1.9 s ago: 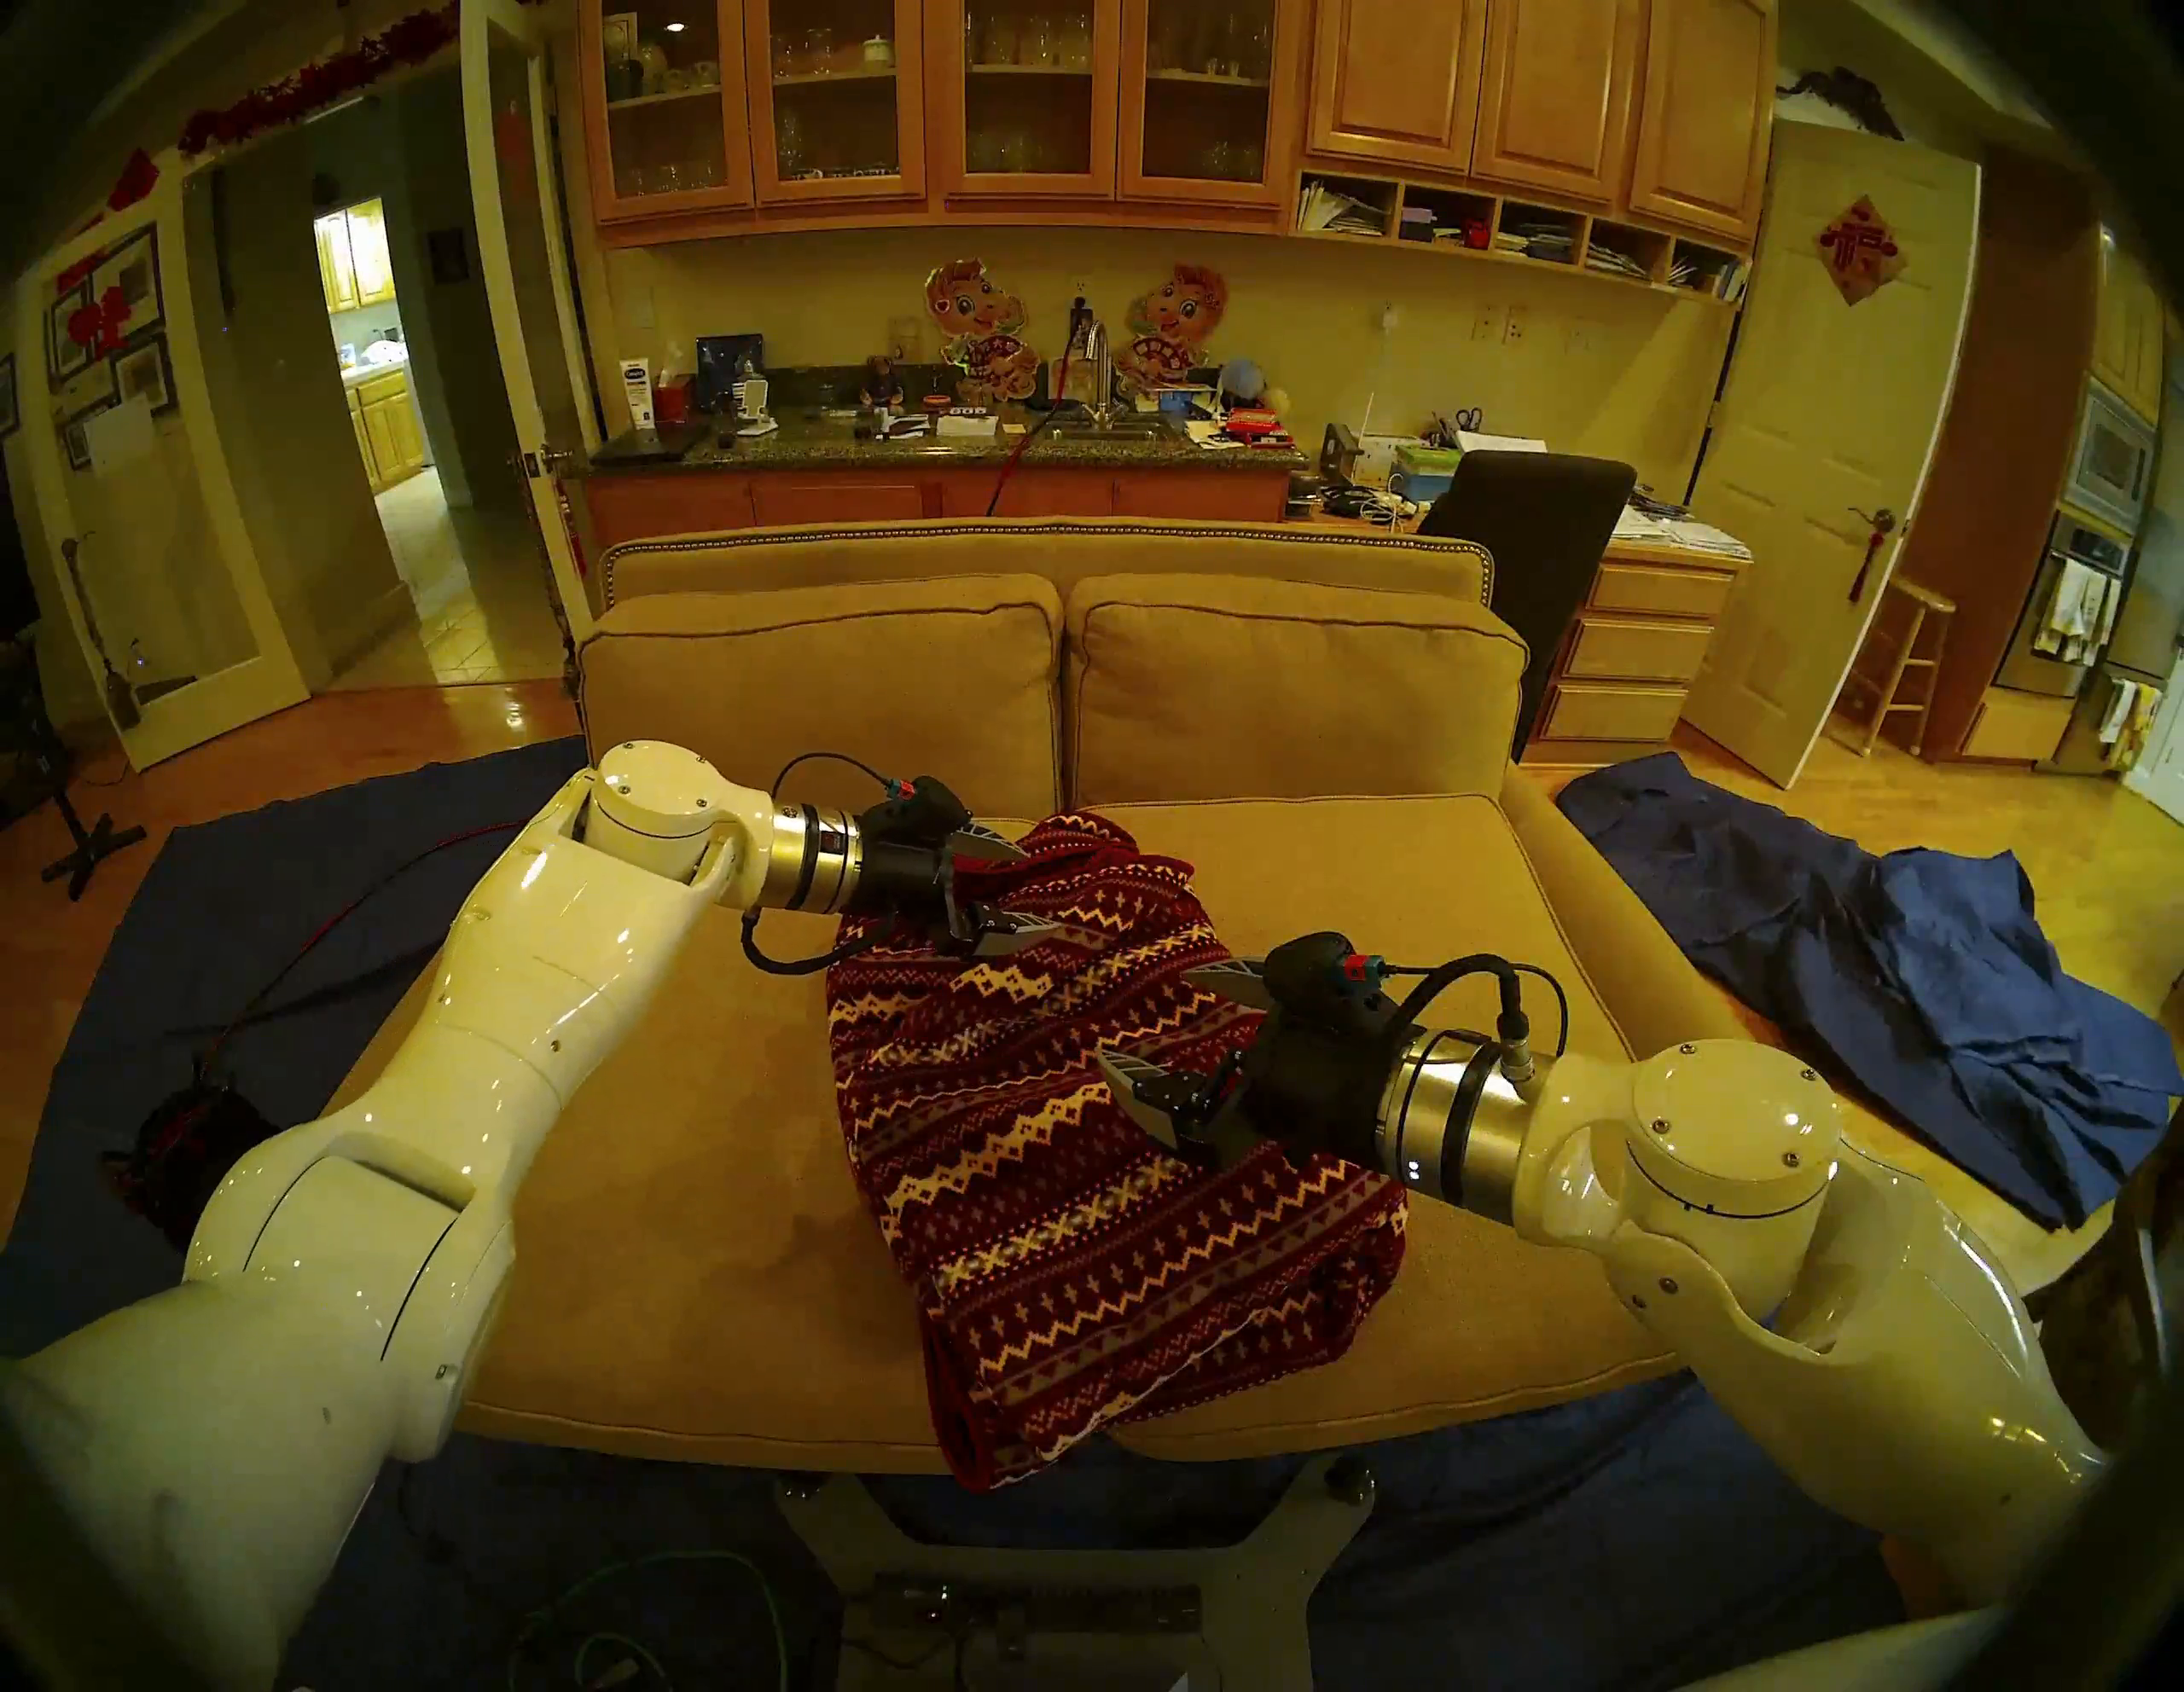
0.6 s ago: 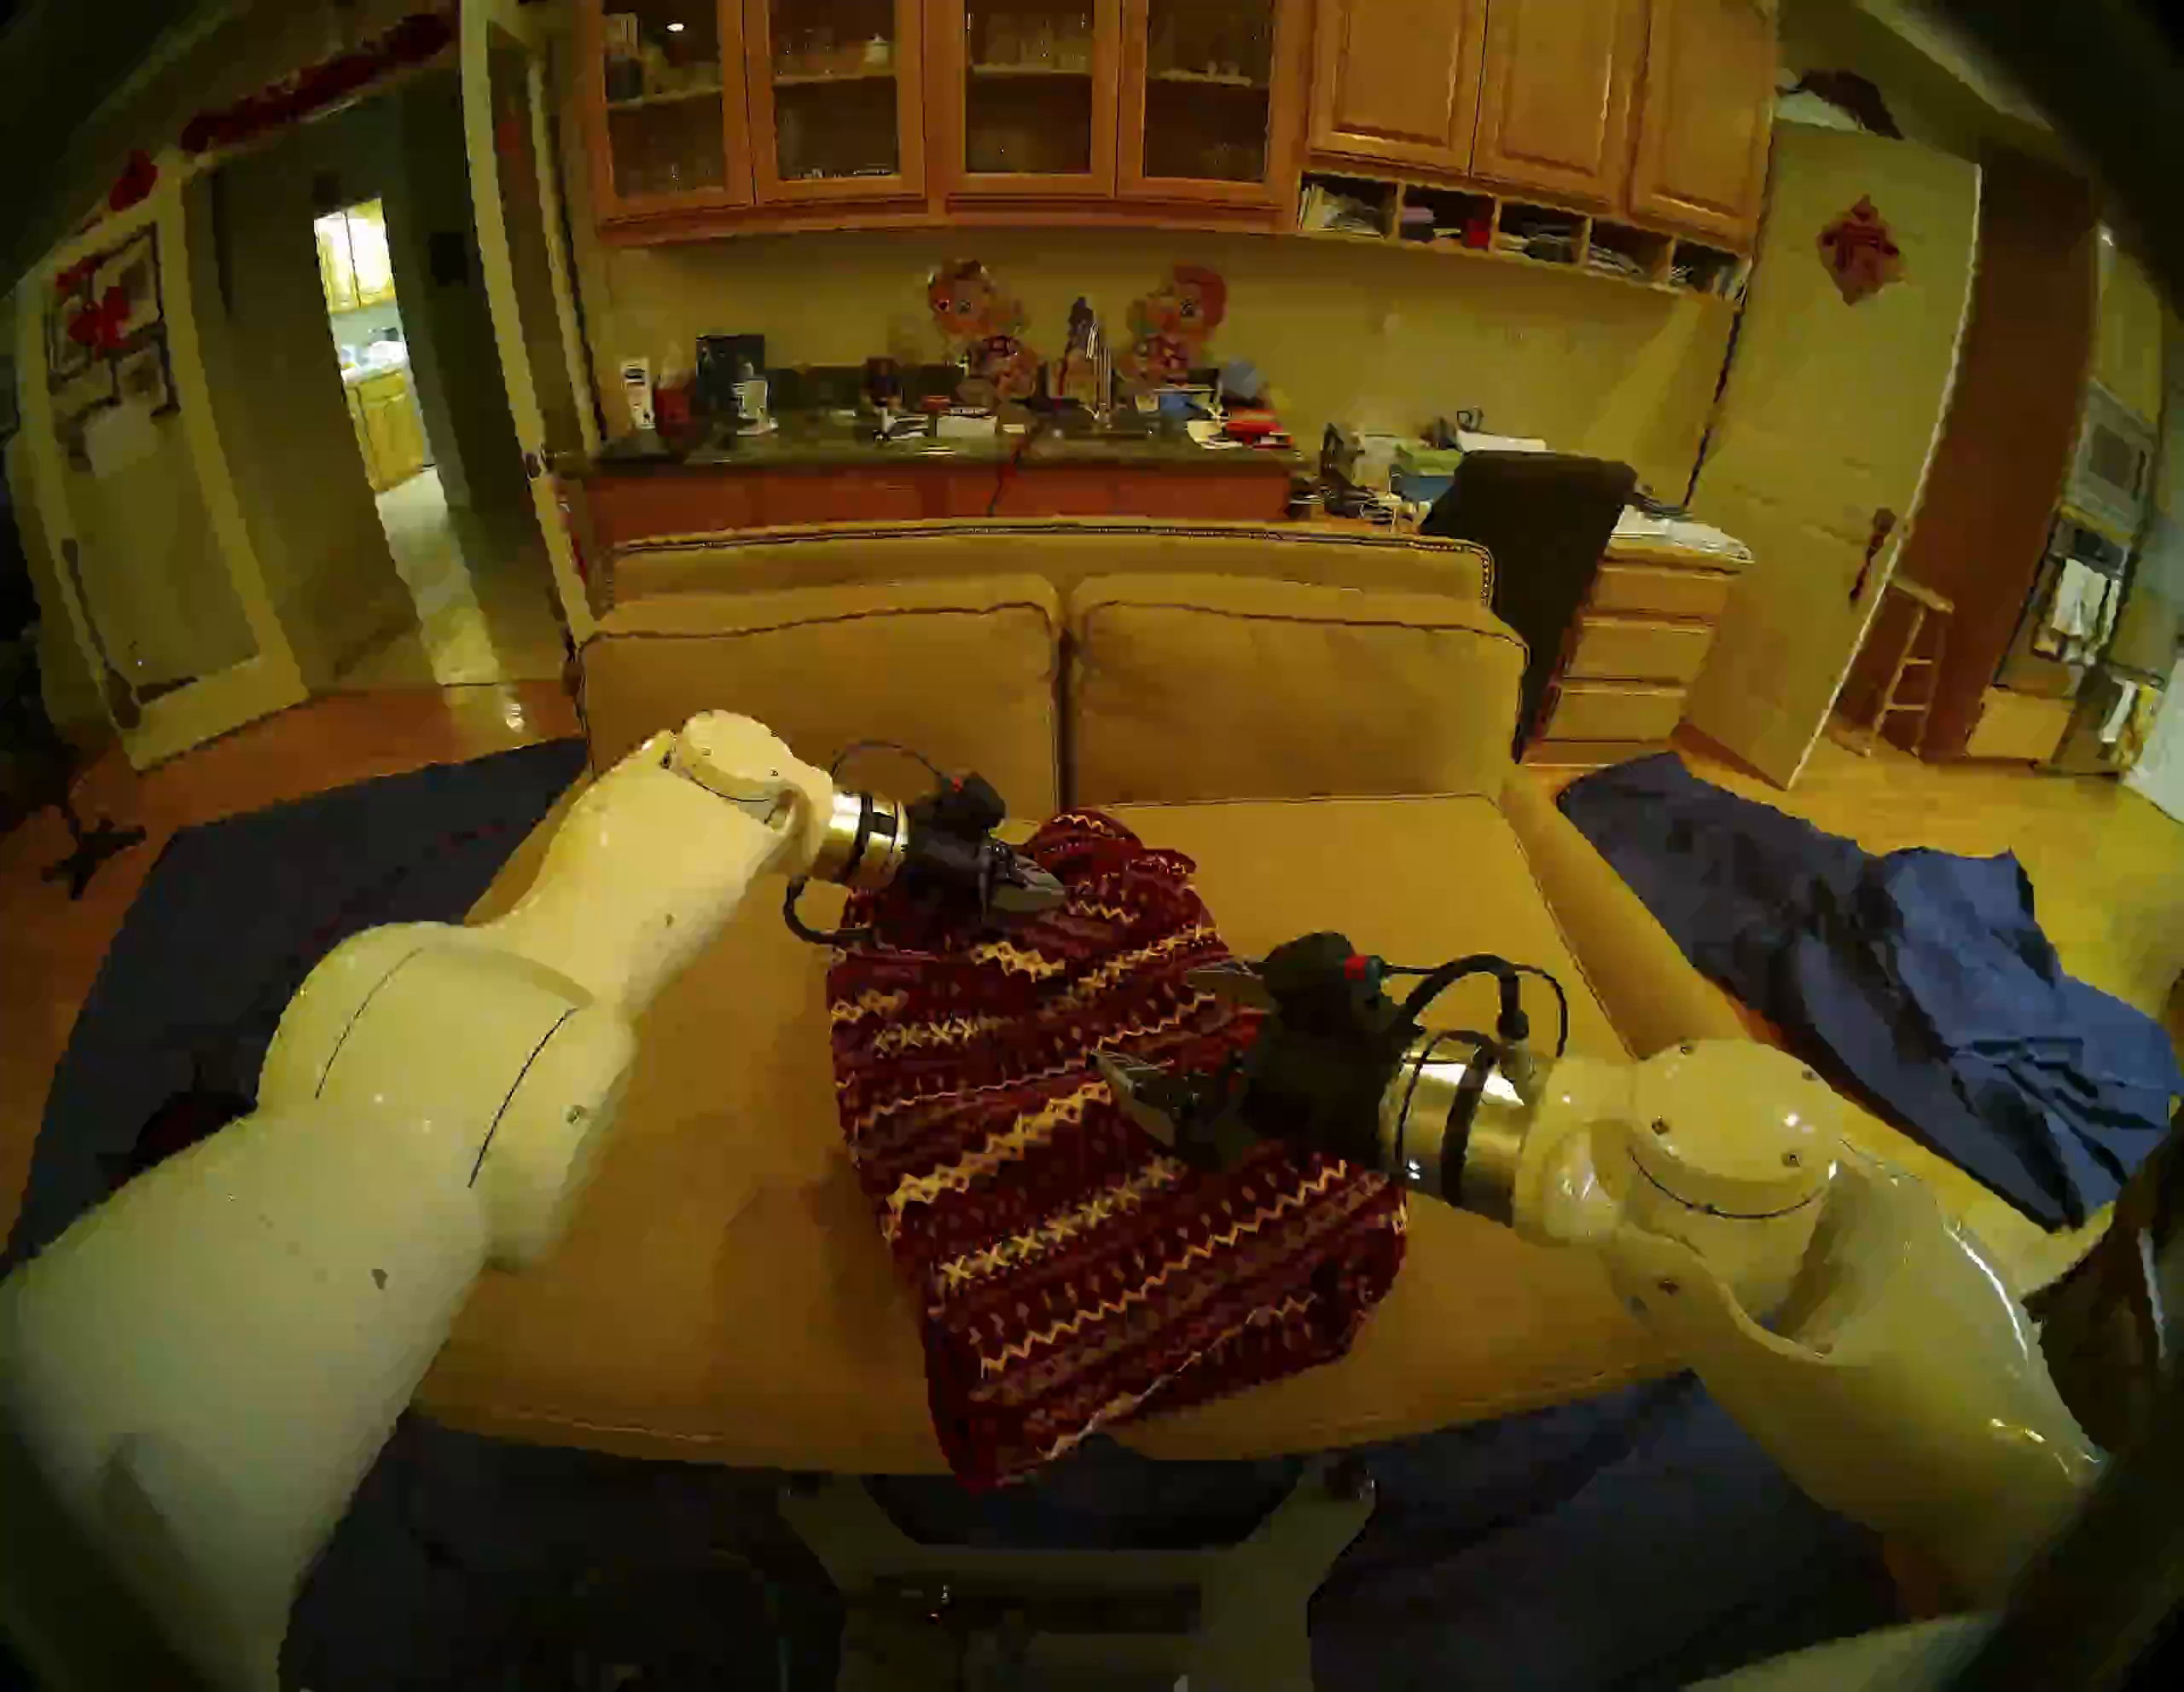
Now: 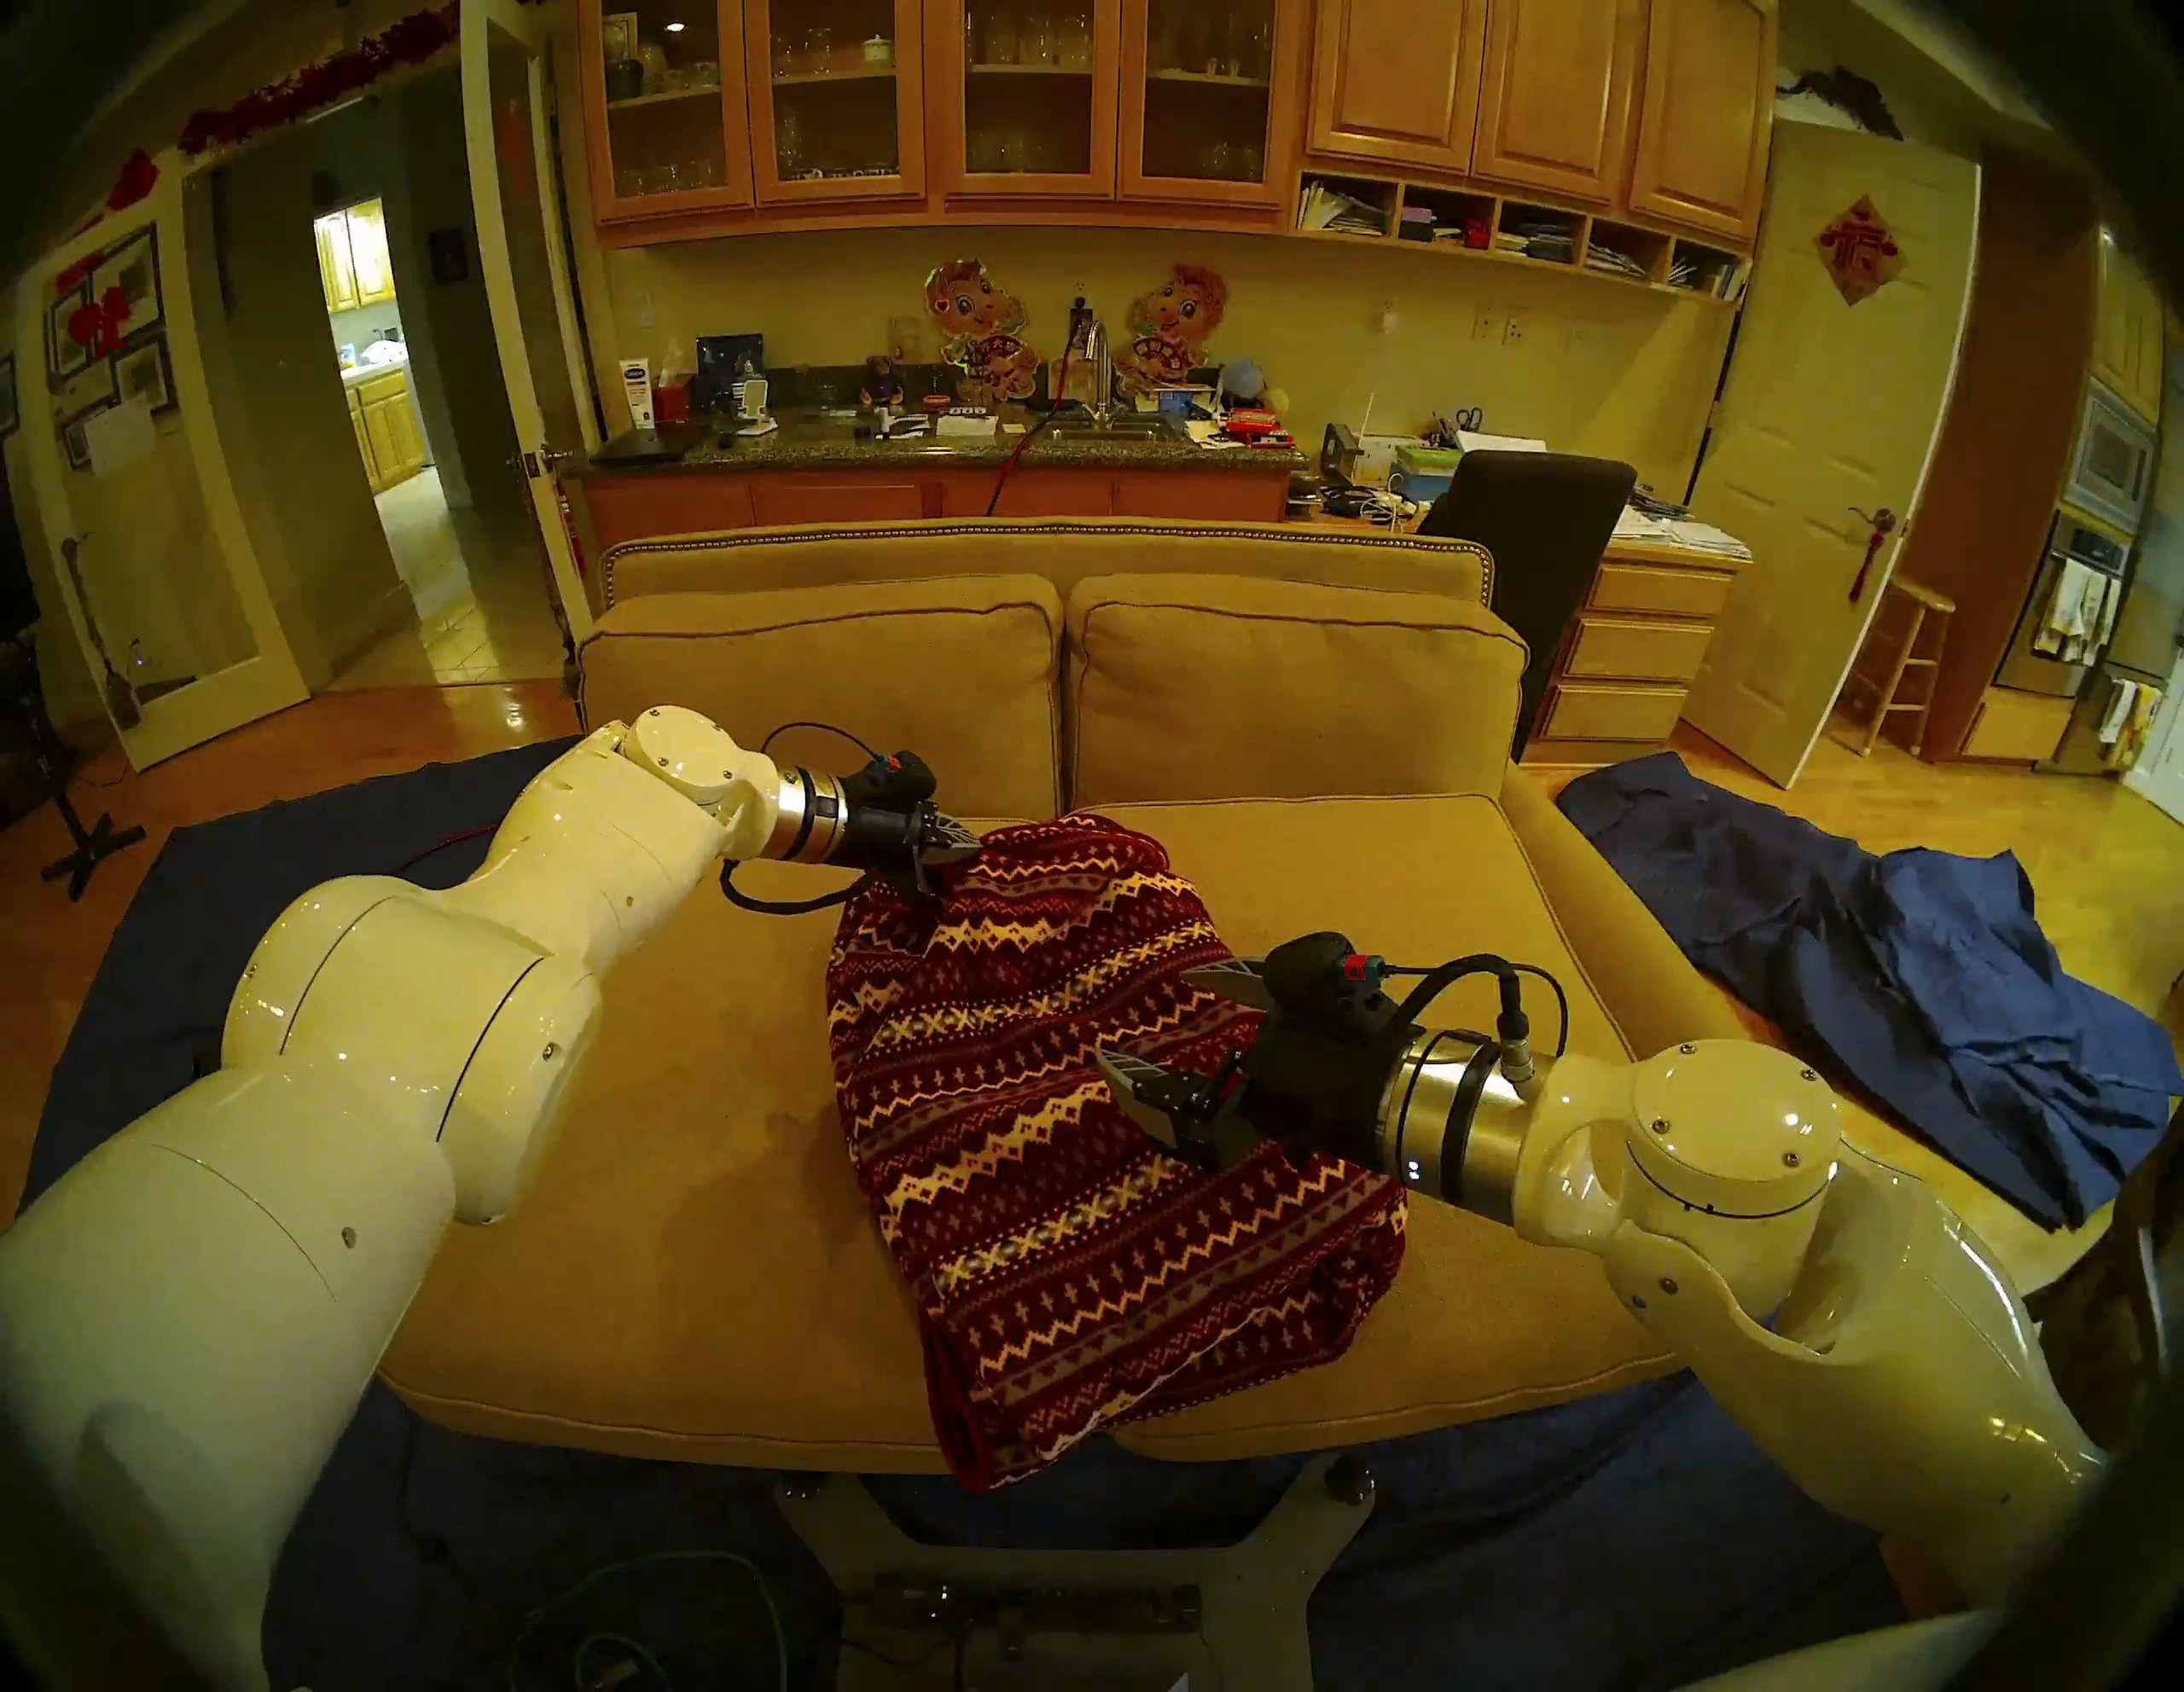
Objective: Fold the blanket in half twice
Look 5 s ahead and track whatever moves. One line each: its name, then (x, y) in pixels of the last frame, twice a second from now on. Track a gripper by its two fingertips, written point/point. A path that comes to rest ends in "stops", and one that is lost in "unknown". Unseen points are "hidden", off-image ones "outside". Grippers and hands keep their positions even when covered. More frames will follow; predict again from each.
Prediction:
robot's left gripper: (946, 834)/(947, 837) (886, 838)/(887, 841) (881, 781)/(909, 850) (855, 819)/(873, 890) (850, 847)/(867, 918) (831, 873)/(852, 943) (824, 906)/(841, 961) (826, 891)/(844, 945) (802, 894)/(803, 897) (792, 885)/(807, 922) (817, 834)/(837, 915)

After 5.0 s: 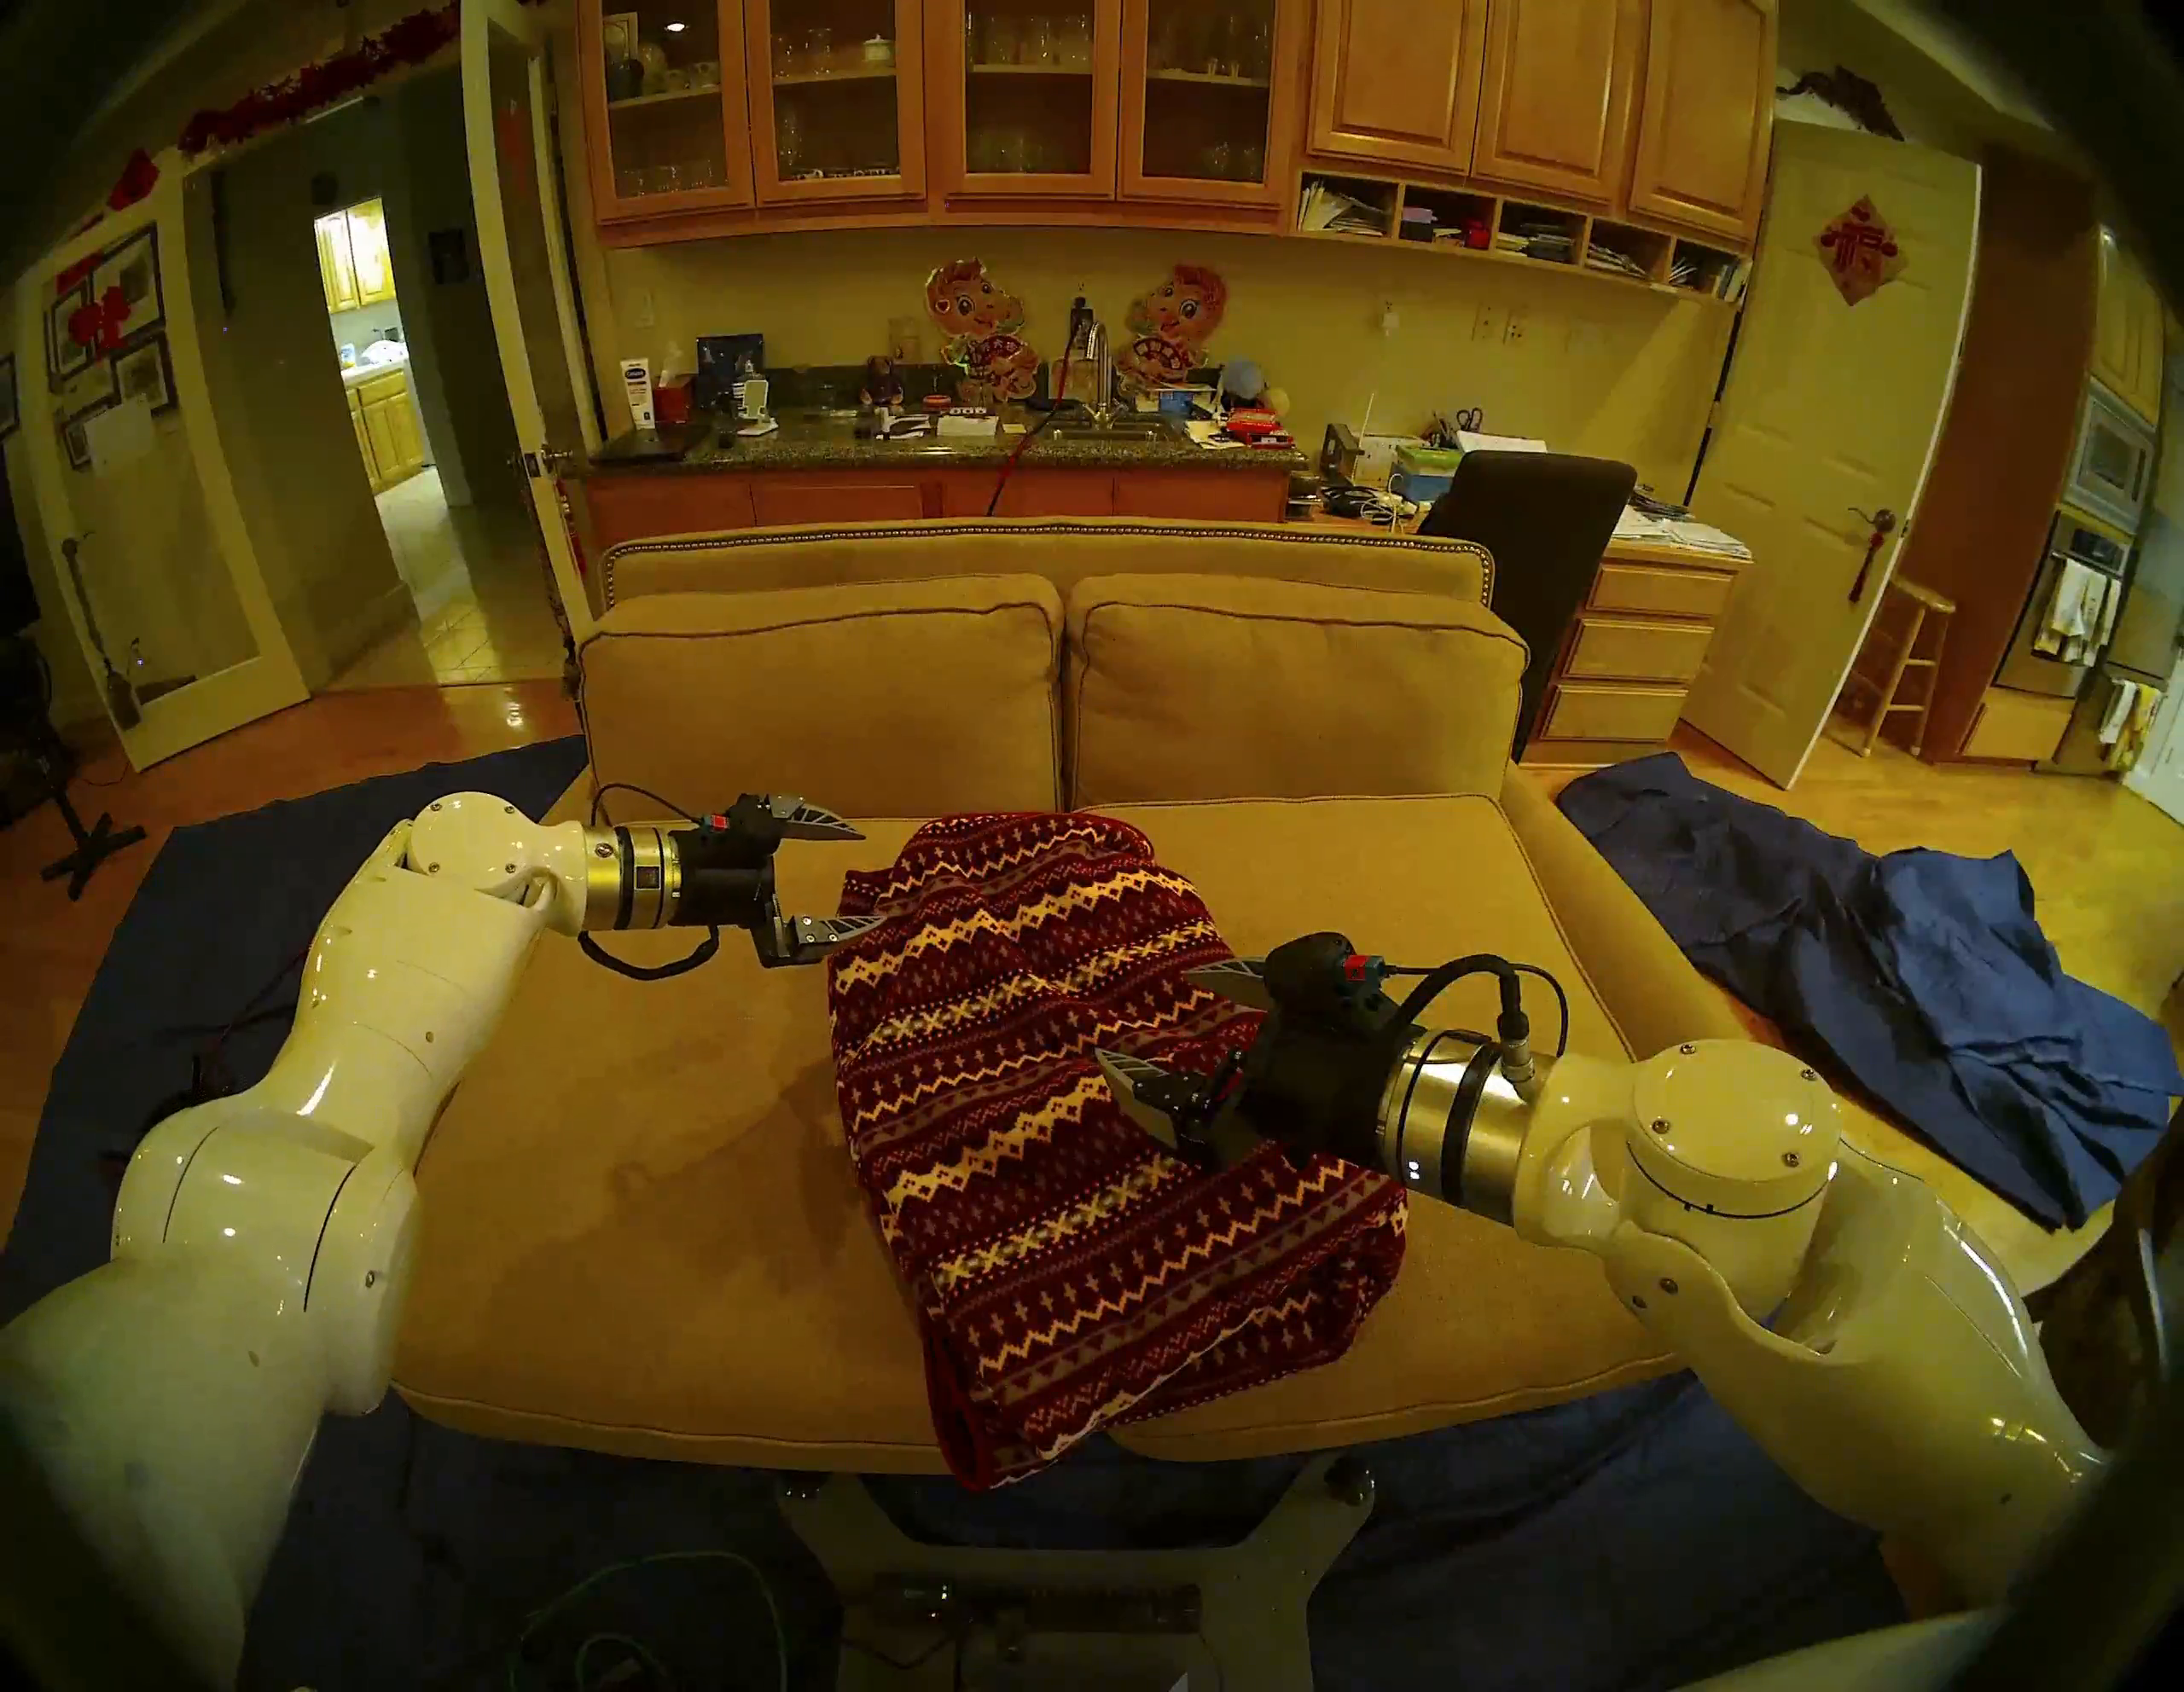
robot's left gripper: (817, 834)/(837, 915) (953, 782)/(968, 875) (1059, 820)/(1074, 919) (1036, 821)/(1058, 921) (1044, 833)/(1073, 937) (1043, 832)/(1085, 940) (1162, 973)/(1210, 1088) (1205, 1057)/(1268, 1172) (1129, 1087)/(1205, 1191) (1036, 1102)/(1124, 1198) (938, 1201)/(1030, 1291)
robot's right gripper: (1235, 995)/(1154, 1072) (1235, 996)/(1154, 1073) (1235, 996)/(1155, 1073) (1263, 990)/(1183, 1062) (1311, 967)/(1232, 1033) (1323, 947)/(1243, 1011) (1330, 954)/(1251, 1019) (1358, 994)/(1282, 1055) (1456, 936)/(1377, 988) (1474, 946)/(1396, 999) (1462, 992)/(1387, 1051)

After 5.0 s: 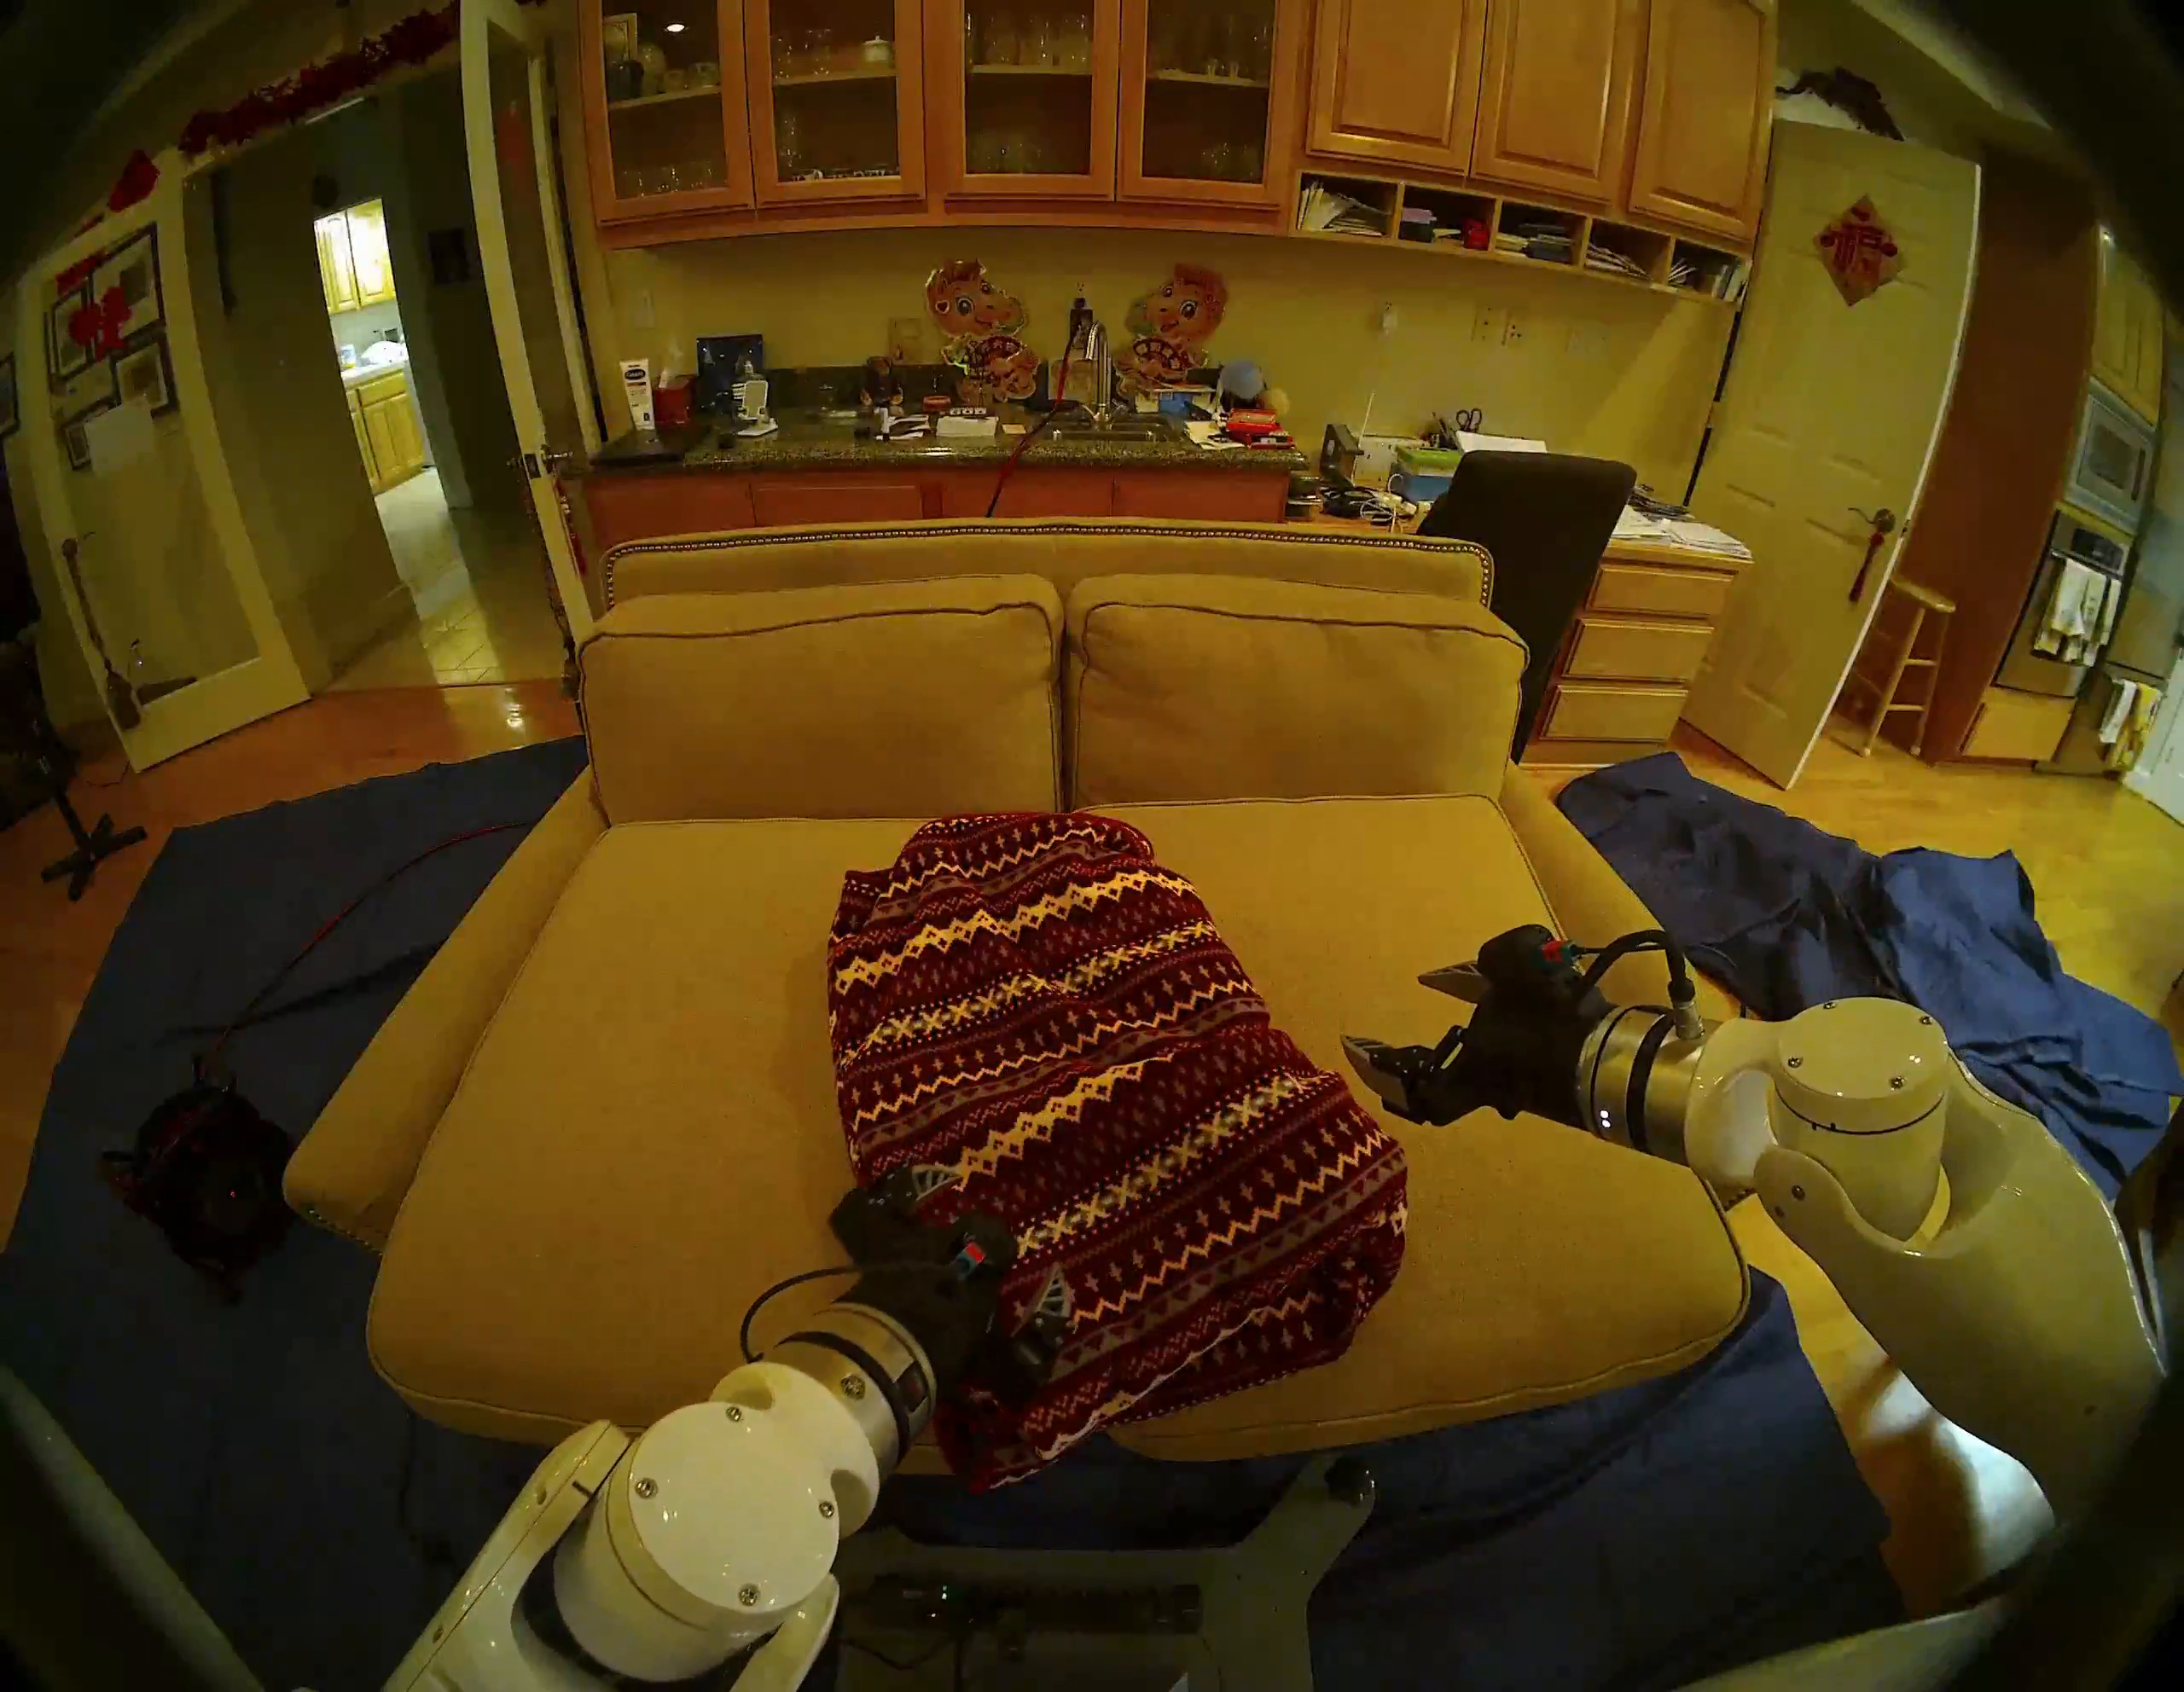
robot's left gripper: (938, 1201)/(1030, 1291) (832, 1315)/(931, 1398) (792, 1397)/(904, 1464) (763, 1432)/(886, 1484) (765, 1450)/(889, 1502) (726, 1403)/(858, 1447) (721, 1426)/(857, 1465) (659, 1392)/(800, 1422) stops
robot's right gripper: (1462, 992)/(1387, 1051) (1467, 1017)/(1397, 1082) (1480, 1026)/(1413, 1097) (1492, 1033)/(1427, 1109) (1456, 1081)/(1393, 1165) (1435, 1086)/(1367, 1174) (1440, 1094)/(1368, 1183) (1445, 1092)/(1373, 1180) (1448, 1084)/(1375, 1168) stops

